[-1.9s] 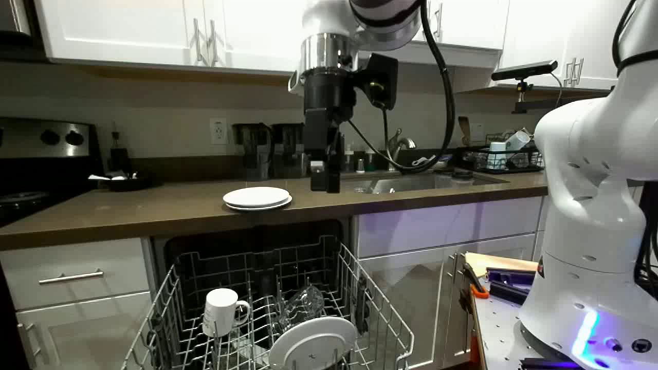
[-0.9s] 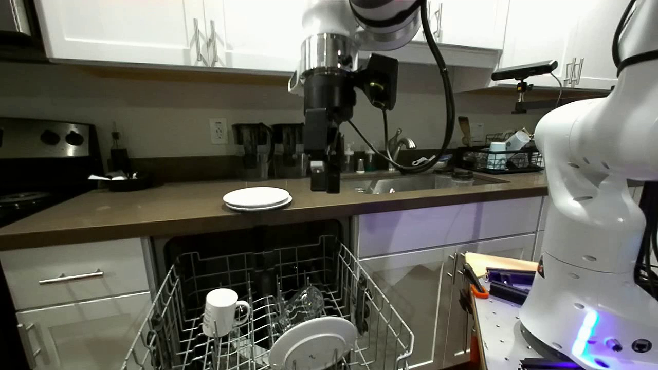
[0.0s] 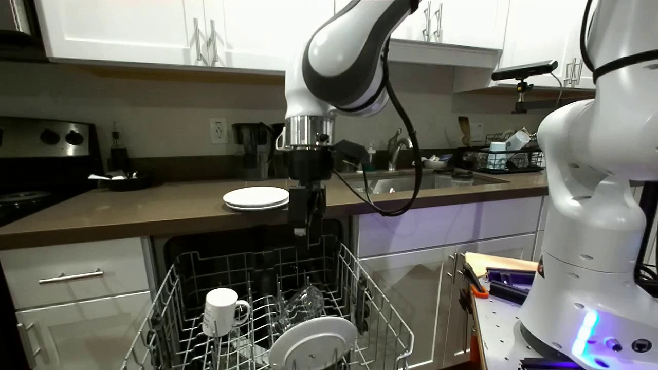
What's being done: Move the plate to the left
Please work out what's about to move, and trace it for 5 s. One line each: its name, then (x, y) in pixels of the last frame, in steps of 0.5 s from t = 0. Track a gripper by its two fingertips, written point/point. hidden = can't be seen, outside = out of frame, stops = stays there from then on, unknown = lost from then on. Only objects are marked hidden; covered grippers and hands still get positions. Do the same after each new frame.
gripper: (317, 237)/(303, 248) (313, 242)/(299, 254) (307, 248)/(292, 262) (303, 269)/(297, 288) (297, 285)/(293, 309) (305, 303)/(302, 329) (301, 298)/(296, 322) (310, 285)/(305, 307) (322, 293)/(318, 315) (316, 310)/(317, 335) (320, 331)/(322, 345)

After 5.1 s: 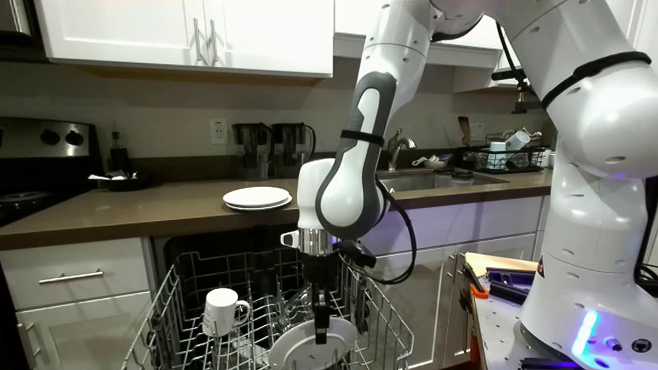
white plate: (313, 349) (312, 347) (305, 335) (299, 322) (289, 312) (263, 315) (241, 325) (237, 338) (233, 351) (231, 362) (245, 369)
gripper: (320, 332)/(321, 344) (316, 330)/(316, 333) (311, 315)/(312, 316) (309, 300)/(309, 301) (293, 287)/(293, 288) (270, 289)/(270, 291) (248, 299)/(248, 301) (245, 318)/(245, 320) (239, 324)/(239, 326) (235, 334)/(235, 335) (244, 354)/(244, 357)

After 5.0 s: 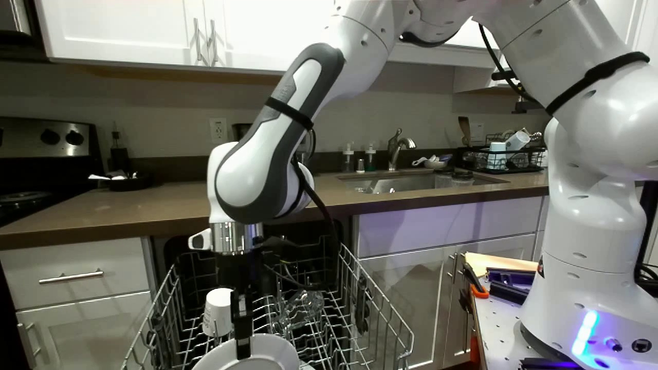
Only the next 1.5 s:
white plate: (245, 369) (240, 369) (234, 369) (228, 369)
gripper: (244, 354)/(244, 357) (237, 361)/(237, 364) (232, 362)/outside (223, 342)/(218, 367)

